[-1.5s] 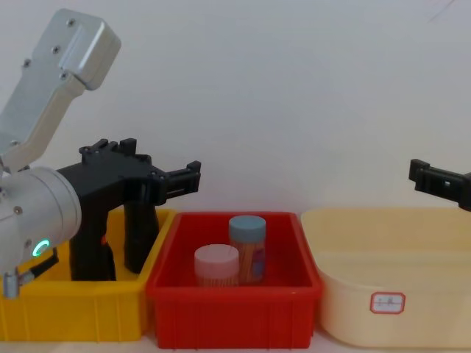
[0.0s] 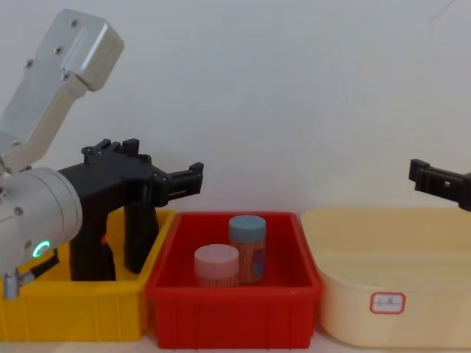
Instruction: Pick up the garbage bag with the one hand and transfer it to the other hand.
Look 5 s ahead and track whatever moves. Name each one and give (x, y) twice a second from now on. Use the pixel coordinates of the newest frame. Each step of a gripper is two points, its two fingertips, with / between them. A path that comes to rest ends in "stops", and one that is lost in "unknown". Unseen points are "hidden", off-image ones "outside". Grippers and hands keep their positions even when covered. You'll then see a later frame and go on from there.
black garbage bag roll: (90, 243) (90, 243) (90, 243) (90, 243) (90, 243) (90, 243) (92, 242) (99, 237) (99, 211) (140, 169) (181, 127)
robot's left gripper: (137, 145)/(198, 171) (114, 168)/(173, 199) (65, 178)/(123, 208) (26, 183)/(84, 209) (29, 197)/(85, 223) (54, 203)/(107, 227) (74, 203)/(122, 224) (98, 196)/(126, 210) (88, 166)/(111, 179) (94, 100)/(115, 111) (150, 59)/(171, 69)
robot's right gripper: (411, 165)/outside (411, 165)/outside (411, 165)/outside (411, 165)/outside (411, 165)/outside (411, 165)/outside (411, 165)/outside (411, 165)/outside (393, 160)/(456, 148) (358, 152)/(414, 133) (316, 147)/(362, 123)

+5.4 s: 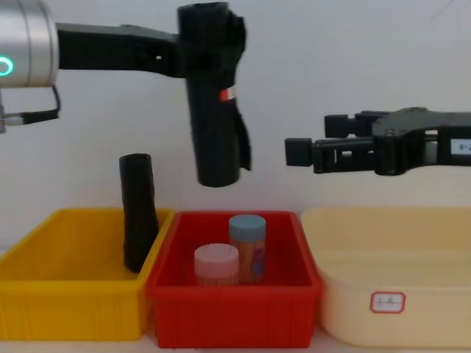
black garbage bag roll: (213, 94) (255, 88) (268, 85) (272, 85) (269, 86) (263, 86) (256, 86) (254, 86) (258, 88) (287, 95) (335, 101)
robot's left gripper: (214, 48)/(234, 56) (255, 41)/(276, 48) (268, 39)/(290, 45) (272, 38)/(293, 44) (273, 38)/(295, 44) (273, 38)/(294, 44) (273, 38)/(295, 44) (273, 38)/(296, 44) (264, 36)/(308, 48) (234, 17)/(284, 26) (177, 10)/(226, 14)
robot's right gripper: (285, 147)/(323, 121) (282, 140)/(318, 117) (288, 143)/(326, 119) (254, 134)/(295, 111) (220, 117)/(263, 96) (200, 109)/(243, 91) (202, 102)/(228, 93) (200, 101)/(226, 92) (204, 102)/(230, 93) (235, 110)/(260, 100) (289, 117)/(314, 107)

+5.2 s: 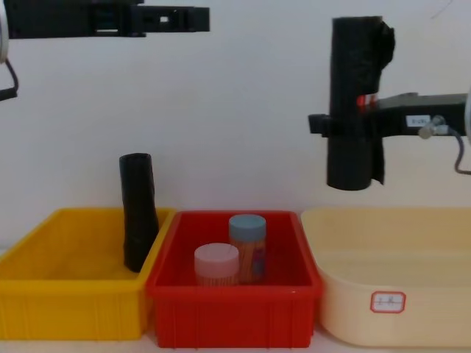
black garbage bag roll: (355, 103) (398, 133) (444, 152) (449, 233) (461, 263) (470, 274) stops
robot's left gripper: (155, 17)/(206, 21) (109, 46)/(163, 56) (66, 83)/(125, 98) (42, 106)/(102, 123) (34, 111)/(95, 129) (32, 113)/(94, 131) stops
robot's right gripper: (311, 120)/(336, 110) (354, 149)/(379, 138) (402, 170)/(427, 158) (415, 172)/(454, 153) (415, 173)/(460, 151) (378, 185)/(417, 161) (316, 210)/(347, 181) (269, 228)/(295, 198) (247, 240)/(274, 210) (222, 249)/(249, 218) (202, 254)/(230, 224)

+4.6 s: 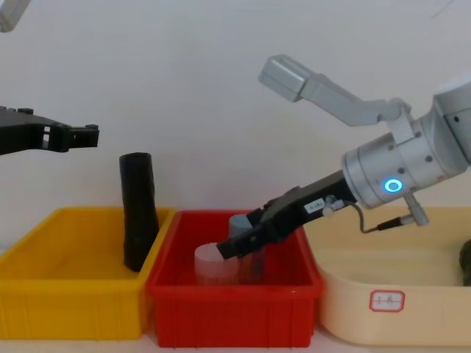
pink-lidded toothpick jar: (217, 278) (217, 278) (217, 278) (217, 278) (219, 275) (226, 243) (280, 154) (358, 131) (377, 198) (349, 264) (345, 263)
robot's right gripper: (217, 249)/(245, 219) (200, 256)/(227, 226) (191, 265)/(218, 236) (190, 269)/(214, 244) (192, 266)/(210, 246) (199, 228)/(218, 211) (257, 133)/(278, 121) (336, 108)/(359, 98) (364, 170)/(386, 158) (369, 198)/(401, 177) (368, 180)/(404, 159)

